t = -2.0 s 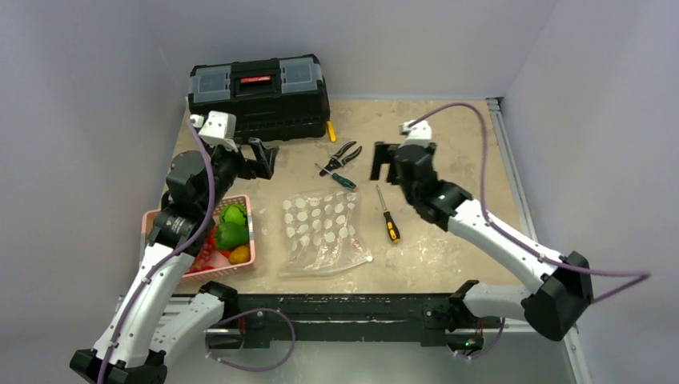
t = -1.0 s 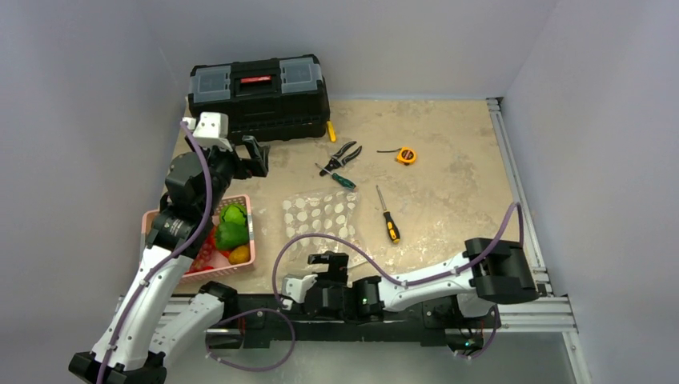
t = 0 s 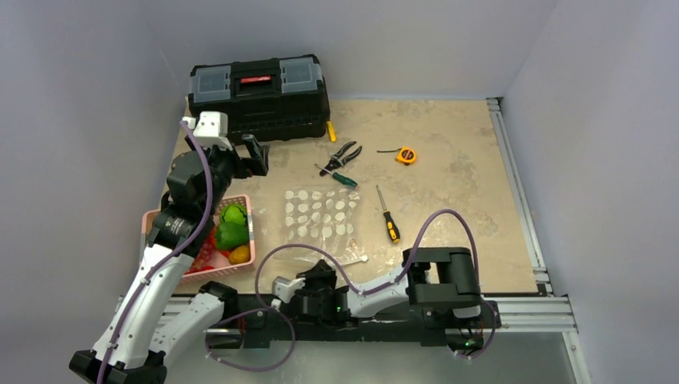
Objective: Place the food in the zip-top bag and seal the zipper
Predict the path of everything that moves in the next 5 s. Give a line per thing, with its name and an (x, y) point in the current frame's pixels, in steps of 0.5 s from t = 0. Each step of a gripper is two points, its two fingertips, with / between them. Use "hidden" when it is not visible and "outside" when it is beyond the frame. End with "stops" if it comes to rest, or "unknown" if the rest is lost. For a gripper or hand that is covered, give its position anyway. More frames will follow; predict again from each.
clear dotted zip-top bag: (323, 228) (324, 183) (328, 175) (336, 170) (325, 173) (326, 174) (321, 174) (322, 174) stops
green-handled screwdriver: (338, 176) (338, 176) hidden hidden hidden hidden hidden (338, 207) (332, 215) stops
robot's left gripper: (231, 142)/(267, 144) (230, 142)/(267, 144) (253, 142)/(285, 149) (296, 153)/(317, 163) (319, 163)/(329, 169) (329, 170)/(333, 174) (332, 172)/(333, 172) (331, 173)/(331, 173) stops
robot's right gripper: (320, 260)/(320, 259) (317, 224)/(318, 223) (319, 200)/(320, 199) (331, 182)/(331, 182) (332, 182)/(332, 182) (330, 185)/(330, 185) (333, 191)/(335, 190) (318, 188)/(329, 185) (331, 184)/(346, 179) (330, 179)/(342, 176) (337, 181)/(343, 180)

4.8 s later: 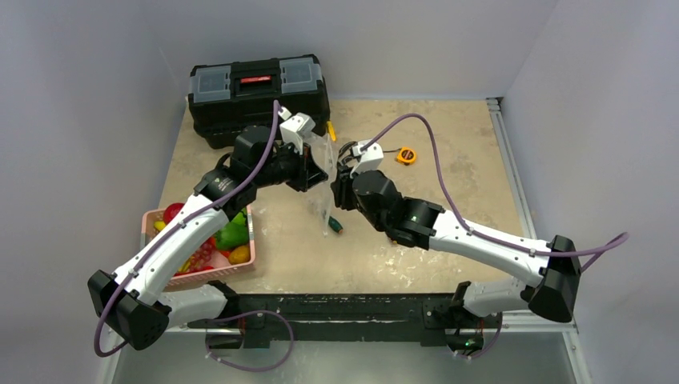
clear dotted zip-top bag: (321, 178) (335, 173) (342, 170) (338, 170) (335, 167) (335, 162) (328, 161) (331, 162) (335, 162) (352, 169) (344, 190)
robot's left gripper: (327, 175)/(328, 176) (326, 175)/(326, 175) (322, 175)/(331, 180) (327, 181)/(330, 182) (313, 169)/(313, 169) (306, 164)/(307, 164) (318, 169)/(319, 170) (319, 169)/(320, 170) (318, 169)/(319, 169) (307, 164)/(331, 176) (264, 200)/(296, 207)
robot's right gripper: (333, 183)/(343, 181) (348, 175)/(350, 175) (338, 176)/(339, 176) (337, 176)/(338, 175) (353, 176)/(354, 176) (362, 176)/(363, 176) (346, 176)/(363, 175) (336, 172)/(348, 171) (349, 171)/(350, 171) (363, 173)/(364, 173) (354, 195)/(355, 194)

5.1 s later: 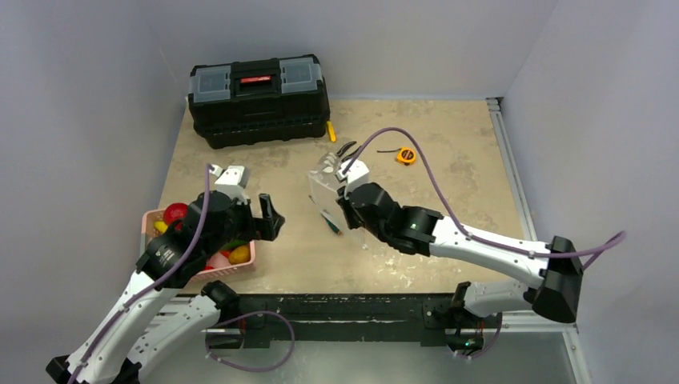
clear dotted zip-top bag: (338, 197) (316, 204) stops
green bell pepper: (231, 236) (231, 236) (231, 236) (233, 235) (233, 234) (233, 234) (233, 234) (228, 224) (236, 216) (261, 213) (286, 211)
robot's left gripper: (251, 215)/(284, 218) (219, 235)/(254, 225) (206, 244)/(238, 227) (211, 249)/(237, 225) (217, 257)/(234, 226) (217, 254)/(229, 223) (221, 251)/(232, 222) (214, 243)/(224, 218) (209, 216)/(229, 198) (277, 203)/(292, 207) (281, 204)/(297, 205)
robot's right gripper: (341, 204)/(343, 203) (315, 215)/(316, 214) (315, 213)/(316, 212) (311, 213)/(311, 213) (311, 214)/(311, 213) (311, 214)/(312, 213) (311, 214)/(311, 214) (310, 216)/(311, 215) (310, 216)/(311, 215) (301, 210)/(302, 209) (308, 207)/(308, 206)

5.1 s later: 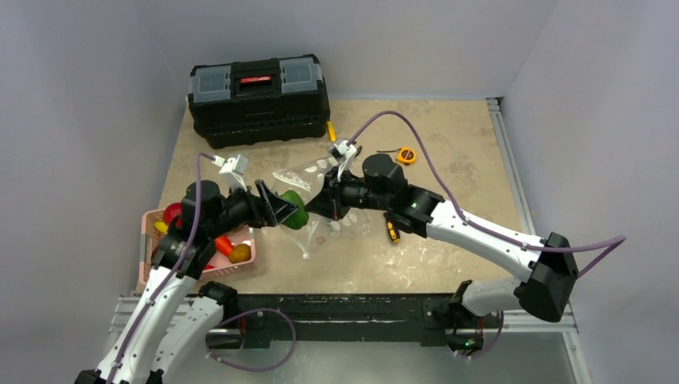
clear dotted zip-top bag: (320, 206) (321, 210) (321, 200) (324, 194) (336, 196) (348, 192) (354, 189) (360, 191) (358, 194) stops
green bell pepper: (293, 210) (298, 210) (312, 207) (322, 211) (332, 219) (347, 214) (356, 211) (365, 213) (353, 213) stops
robot's left gripper: (279, 205)/(296, 205) (284, 202)/(304, 200) (276, 189)/(300, 192) (257, 183)/(287, 177) (234, 213)/(266, 201) (232, 225)/(265, 216) (231, 231)/(264, 223) (226, 244)/(252, 232) (215, 252)/(238, 239) (226, 257)/(250, 246) (236, 257)/(248, 250)
robot's right gripper: (306, 207)/(306, 206) (304, 211)/(305, 210) (318, 194)/(318, 194) (324, 186)/(325, 186) (338, 181)/(338, 181) (355, 183)/(356, 182) (352, 158)/(353, 158) (366, 182)/(366, 182) (366, 187)/(366, 187) stops

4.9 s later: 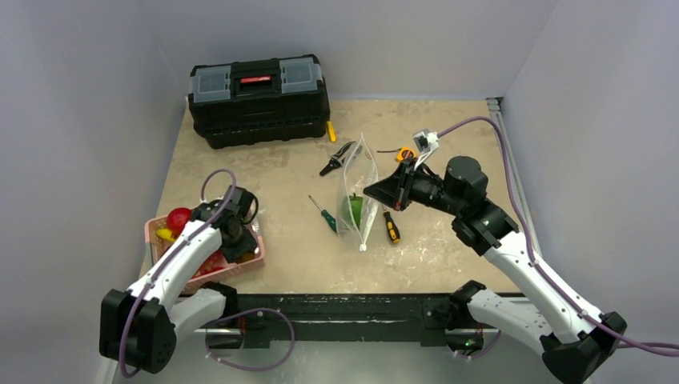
clear dotted zip-top bag: (358, 196) (362, 202) (358, 209) (351, 214) (349, 216) (347, 217) (346, 213) (348, 213) stops
green bell pepper: (354, 210) (361, 217) (356, 224) (350, 228) (359, 231) (359, 234) (347, 227) (350, 227) stops
orange-brown round fruit: (245, 254) (248, 232) (318, 212) (350, 192) (345, 197) (344, 238) (343, 248) (346, 249) stops
robot's left gripper: (239, 258)/(249, 252) (243, 240)/(254, 232) (314, 214)/(320, 215) (351, 192)/(359, 193) (336, 192)/(348, 193) (331, 190)/(351, 192) (295, 191)/(315, 197) (225, 222)/(259, 223) (205, 224)/(241, 215) (172, 216)/(204, 196) (167, 224)/(195, 203)
robot's right gripper: (365, 189)/(365, 188) (368, 193)/(368, 193) (364, 200)/(365, 200) (358, 204)/(359, 204) (355, 208)/(355, 208) (354, 207)/(354, 207) (354, 207)/(354, 206) (356, 206)/(357, 206) stops

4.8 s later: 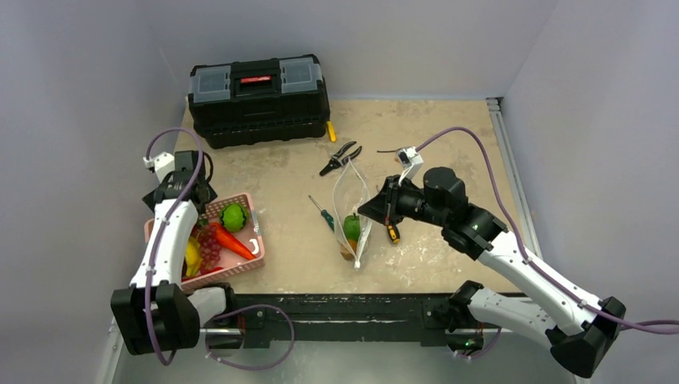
red apple: hidden (185, 223) (184, 224) hidden hidden (278, 204) (318, 198) (341, 193) (338, 202) (342, 217) (348, 233)
robot's left gripper: (168, 222)/(197, 202) (164, 232)/(187, 209) (172, 235)/(193, 213) (170, 233)/(186, 213) (203, 217)/(222, 199) (276, 208)/(288, 206) (310, 199)/(318, 201) (330, 193)/(347, 192) (321, 190)/(348, 191) (291, 187)/(321, 191) (216, 220)/(254, 221)

